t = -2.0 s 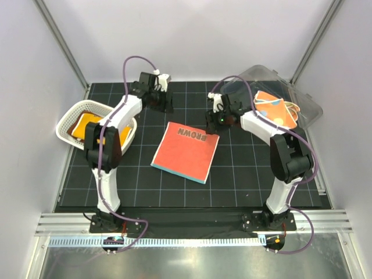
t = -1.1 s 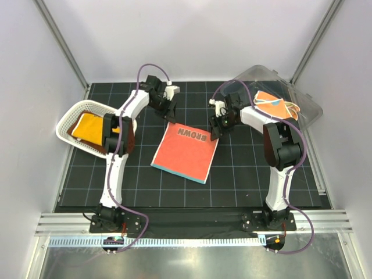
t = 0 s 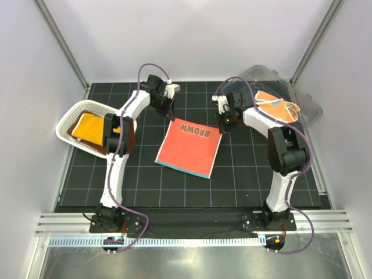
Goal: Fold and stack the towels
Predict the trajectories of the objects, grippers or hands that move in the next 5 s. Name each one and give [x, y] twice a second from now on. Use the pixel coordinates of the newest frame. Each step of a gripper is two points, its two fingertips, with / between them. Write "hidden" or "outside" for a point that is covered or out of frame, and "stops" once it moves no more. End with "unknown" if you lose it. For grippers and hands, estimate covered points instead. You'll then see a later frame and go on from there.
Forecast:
robot's left gripper: [175, 119]/[175, 119] [170, 119]/[170, 119] [164, 137]/[164, 137] [162, 147]/[162, 147] [155, 145]/[162, 148] [164, 140]/[171, 140] [163, 140]/[172, 139] [163, 152]/[172, 151] [158, 158]/[167, 156] [163, 151]/[172, 148] [159, 155]/[168, 152]
robot's right gripper: [221, 132]/[221, 132] [220, 133]/[220, 133] [218, 150]/[218, 150] [215, 163]/[216, 163] [215, 166]/[222, 164] [206, 157]/[212, 157] [213, 160]/[218, 160] [202, 158]/[207, 158] [206, 166]/[211, 167] [211, 154]/[215, 154] [212, 150]/[216, 151]

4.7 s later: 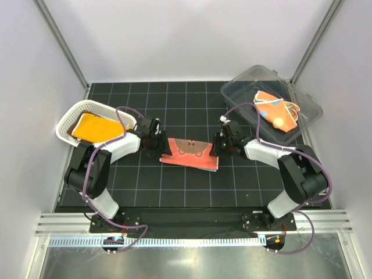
red bear towel: [189, 154] [188, 154] [188, 154] [186, 155] [169, 155] [138, 150] [119, 142] [109, 135] [103, 132] [101, 131] [100, 131]
robot's left gripper: [162, 156]/[171, 154] [157, 151]/[169, 149] [157, 153]/[168, 151] [165, 153]/[168, 153] [149, 152]/[149, 152] [111, 139]/[111, 139] [90, 125]/[90, 125] [82, 122]/[82, 122] [67, 116]/[82, 114] [117, 104]/[140, 103] [157, 137]/[176, 140]
robot's right gripper: [210, 154]/[216, 154] [208, 156]/[212, 156] [209, 168]/[213, 168] [209, 155]/[215, 155] [209, 155]/[224, 154] [209, 154]/[224, 153] [207, 152]/[222, 150] [208, 152]/[223, 149] [209, 152]/[225, 150] [240, 102]/[259, 110] [274, 108]/[289, 118]

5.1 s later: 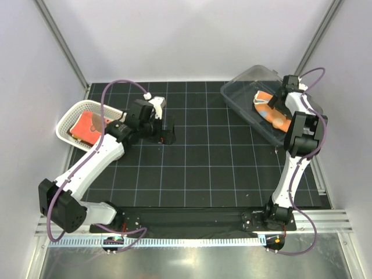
orange polka-dot towel: [277, 111] [277, 105] [237, 87] [209, 163] [221, 171] [221, 171] [221, 170] [218, 159] [189, 110] [184, 150] [183, 160]
robot's left gripper: [156, 135]/[175, 139] [152, 127]/[172, 131] [150, 126]/[170, 129] [144, 141]/[164, 143] [160, 162]/[177, 160] [181, 166]/[191, 163] [190, 165]/[194, 165] [199, 135]/[199, 135] [196, 105]/[196, 105] [174, 174]/[180, 175] [158, 130]/[171, 127]
robot's right gripper: [273, 109]/[287, 118] [282, 102]/[283, 103] [240, 83]/[241, 83] [215, 166]/[219, 166] [223, 154]/[237, 157] [217, 147]/[226, 147] [220, 155]/[229, 156] [220, 138]/[234, 139] [218, 120]/[233, 120] [219, 137]/[233, 139] [202, 131]/[209, 133]

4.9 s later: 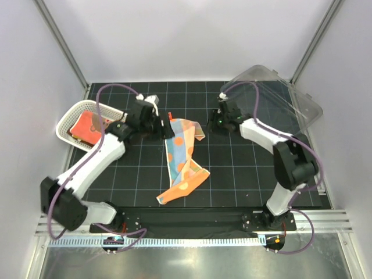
orange polka-dot towel: [183, 160] [183, 160] [183, 160] [184, 159] [186, 160] [187, 170] [187, 172] [187, 172] [188, 171] [200, 153] [202, 148]
robot's left gripper: [160, 136]/[174, 134] [161, 127]/[172, 124] [159, 125]/[170, 123] [169, 123]/[169, 123] [168, 126]/[168, 126] [164, 165]/[164, 165] [161, 161]/[161, 161] [161, 162]/[161, 162] [163, 161]/[163, 161] [172, 121]/[172, 121] [167, 114]/[167, 114]
robot's right gripper: [205, 131]/[214, 133] [199, 132]/[205, 133] [198, 130]/[207, 130] [201, 130]/[201, 130] [209, 124]/[210, 124] [215, 165]/[225, 163] [208, 158]/[217, 160] [206, 160]/[215, 162] [212, 160]/[212, 160] [233, 120]/[234, 120] [244, 112]/[244, 112]

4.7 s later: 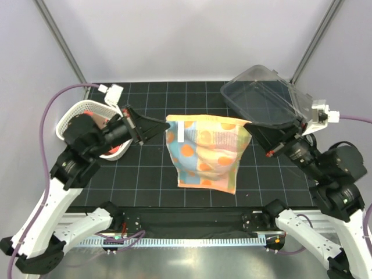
orange polka-dot towel: [206, 151] [199, 146] [192, 141] [190, 144] [190, 154] [190, 158] [190, 160] stops
robot's left gripper: [169, 122]/[169, 122] [169, 108]/[169, 108] [166, 95]/[166, 95] [170, 105]/[170, 105] [167, 123]/[167, 123] [168, 143]/[168, 143] [166, 156]/[166, 156] [164, 165]/[164, 165] [153, 161]/[162, 159] [161, 168]/[169, 166] [159, 175]/[167, 173]
robot's right gripper: [245, 121]/[245, 121] [227, 105]/[228, 105] [209, 97]/[210, 97] [206, 106]/[206, 105] [212, 122]/[212, 122] [210, 148]/[211, 148] [216, 158]/[216, 158] [214, 168]/[216, 167] [212, 166]/[218, 166] [215, 168]/[221, 169] [217, 172]/[222, 174]

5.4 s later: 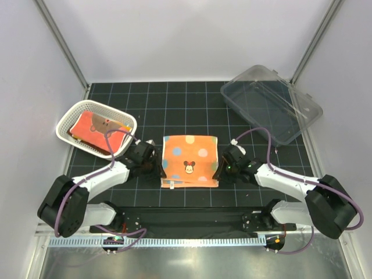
orange polka-dot towel: [190, 162] [190, 162] [190, 162] [190, 165] [189, 167] [189, 169] [188, 171] stops
robot's left gripper: [160, 177]/[165, 175] [162, 176]/[163, 176] [163, 173]/[163, 173] [164, 177]/[164, 177] [163, 182]/[163, 182] [162, 188]/[162, 188] [161, 193]/[161, 193] [158, 180]/[171, 176] [157, 159]/[167, 157] [159, 152]/[170, 149] [156, 148]/[167, 148]
robot's right gripper: [213, 177]/[218, 179] [216, 177]/[218, 178] [217, 176]/[217, 176] [218, 174]/[218, 175] [219, 179]/[219, 179] [221, 181]/[221, 181] [222, 187]/[222, 187] [208, 160]/[219, 162] [207, 149]/[209, 148] [209, 148]/[215, 147] [204, 143]/[211, 139]

